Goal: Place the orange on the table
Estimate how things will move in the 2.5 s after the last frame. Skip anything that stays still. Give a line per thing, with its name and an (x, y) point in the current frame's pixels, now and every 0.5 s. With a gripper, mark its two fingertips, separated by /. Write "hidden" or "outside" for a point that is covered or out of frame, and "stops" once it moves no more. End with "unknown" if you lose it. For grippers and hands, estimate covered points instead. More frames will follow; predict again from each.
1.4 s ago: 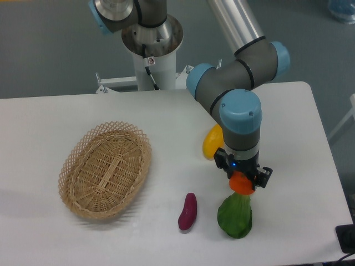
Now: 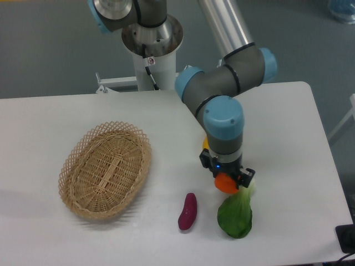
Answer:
orange: (227, 181) (205, 170) (192, 165) (191, 167) (190, 169) (189, 170)
robot gripper: (215, 176)/(240, 186) (193, 165)/(216, 176) (181, 160)/(204, 172) (180, 161)/(203, 173) (190, 164)/(218, 178) (214, 170)/(246, 183)

